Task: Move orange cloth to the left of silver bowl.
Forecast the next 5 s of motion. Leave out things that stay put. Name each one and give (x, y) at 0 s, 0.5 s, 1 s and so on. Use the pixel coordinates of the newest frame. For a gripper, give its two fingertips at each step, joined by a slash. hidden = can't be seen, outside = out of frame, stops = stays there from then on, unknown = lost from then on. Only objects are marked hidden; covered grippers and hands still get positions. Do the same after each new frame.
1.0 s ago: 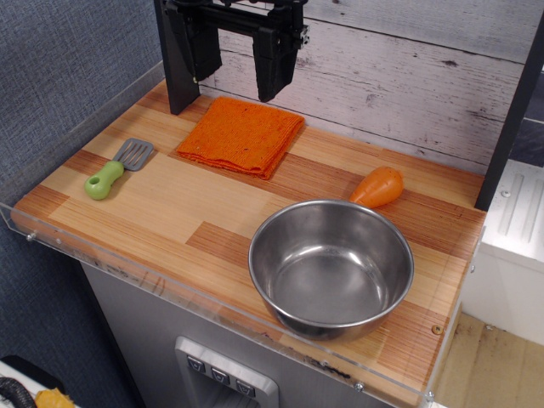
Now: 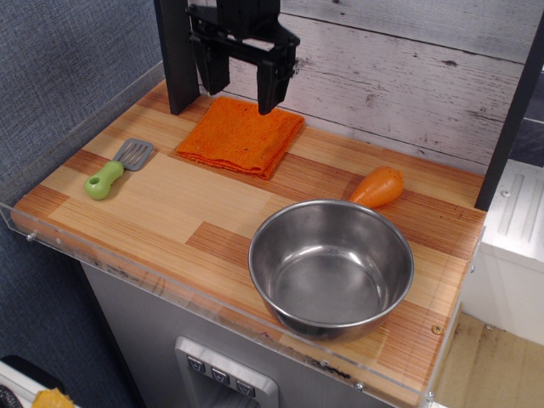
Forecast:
orange cloth: (241, 137) (241, 137) (241, 137) (241, 137) (241, 137) (241, 139) (241, 144) (231, 192) (210, 224) (209, 231) (208, 232)
black robot gripper: (215, 93)/(266, 113) (197, 107)/(245, 124) (179, 118)/(227, 127) (186, 127)/(234, 138) (200, 127)/(246, 138) (199, 141)/(244, 153) (199, 149)/(243, 161) (183, 192)/(228, 209) (159, 217)/(204, 239) (153, 188)/(202, 211) (142, 111)/(196, 130)

